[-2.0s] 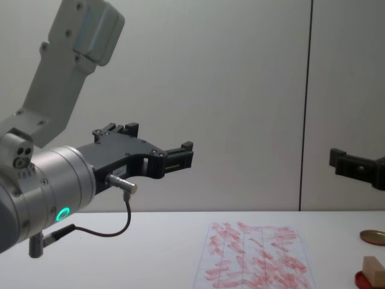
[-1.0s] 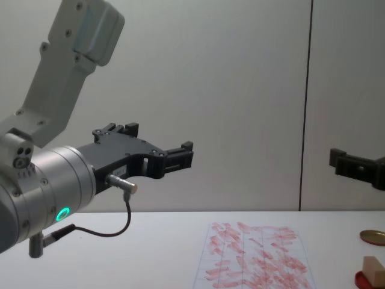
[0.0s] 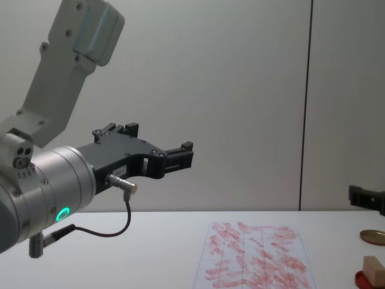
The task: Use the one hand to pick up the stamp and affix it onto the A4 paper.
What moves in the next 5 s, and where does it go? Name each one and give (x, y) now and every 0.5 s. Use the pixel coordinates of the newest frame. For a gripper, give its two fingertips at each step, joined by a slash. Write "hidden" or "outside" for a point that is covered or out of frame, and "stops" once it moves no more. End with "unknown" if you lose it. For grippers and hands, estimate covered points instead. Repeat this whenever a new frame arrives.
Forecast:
wooden stamp block: (375, 272) (375, 272) (375, 272) (375, 272) (376, 272) (377, 272) (378, 272) (380, 274) (378, 256) (361, 211) (314, 209)
robot's right gripper: (349, 192)/outside (358, 212)/outside (360, 227)/outside (354, 241)/outside (351, 254)/outside (359, 264)/(379, 265) (372, 270)/(383, 270) (375, 276)/outside (373, 258)/(384, 259) (358, 200)/(369, 201) (306, 196)/(317, 196)

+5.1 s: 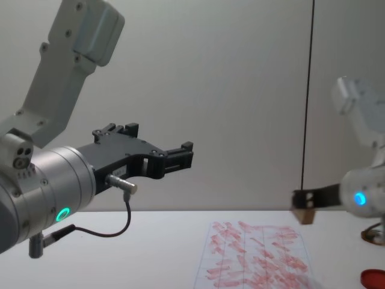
wooden stamp block: (303, 211) (268, 240) (256, 253) (248, 257) (245, 264) (247, 268) (248, 270) (250, 271) (252, 271) (251, 260) (249, 213)
paper with red marks: (254, 257) (254, 257) (254, 257) (254, 257) (254, 257) (256, 257) (258, 258) (260, 259) (262, 259) (263, 256) (262, 252)
robot's right gripper: (296, 202)/(307, 202) (261, 233)/(271, 232) (249, 246)/(259, 245) (240, 250)/(249, 249) (237, 260)/(246, 258) (240, 265)/(249, 262) (242, 268)/(251, 266) (244, 269)/(254, 268) (246, 270)/(255, 269) (246, 264)/(256, 263) (239, 205)/(248, 205)

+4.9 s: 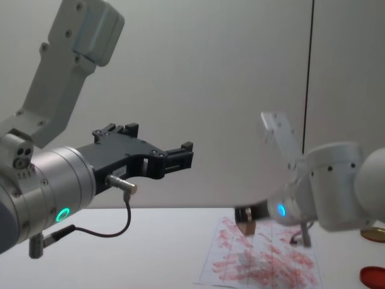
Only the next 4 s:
wooden stamp block: (245, 222) (264, 175) (324, 182) (378, 220) hidden (383, 262) (381, 266) stops
robot's right gripper: (239, 220)/(248, 220) (258, 168)/(268, 168) (314, 173)/(325, 173) (369, 211)/(380, 211) outside (379, 255)/outside (366, 253)/outside (353, 229)/outside (356, 194)/outside

